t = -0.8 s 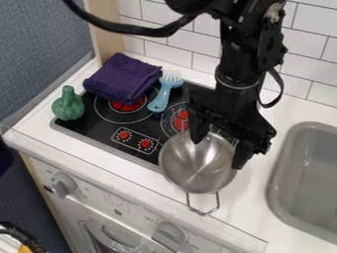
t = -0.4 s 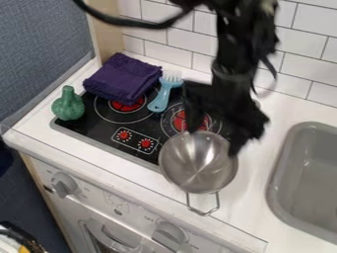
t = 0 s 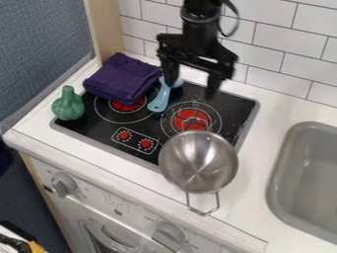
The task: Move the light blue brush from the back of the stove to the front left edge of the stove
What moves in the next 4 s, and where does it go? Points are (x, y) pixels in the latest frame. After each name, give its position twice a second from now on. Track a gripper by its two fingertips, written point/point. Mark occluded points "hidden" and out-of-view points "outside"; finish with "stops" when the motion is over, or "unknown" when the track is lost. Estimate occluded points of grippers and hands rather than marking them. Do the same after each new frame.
light blue brush: (166, 91) (167, 90) (167, 90) (166, 93) (157, 109) (145, 129) (131, 142) (118, 143) (114, 142)
black robot gripper: (170, 87)/(209, 99) (165, 90)/(198, 100) (160, 93)/(188, 100) (154, 99)/(177, 104) (147, 113)/(166, 118) (136, 133)/(153, 138) (122, 148)/(138, 155) (107, 149)/(126, 157) (101, 148)/(132, 159)

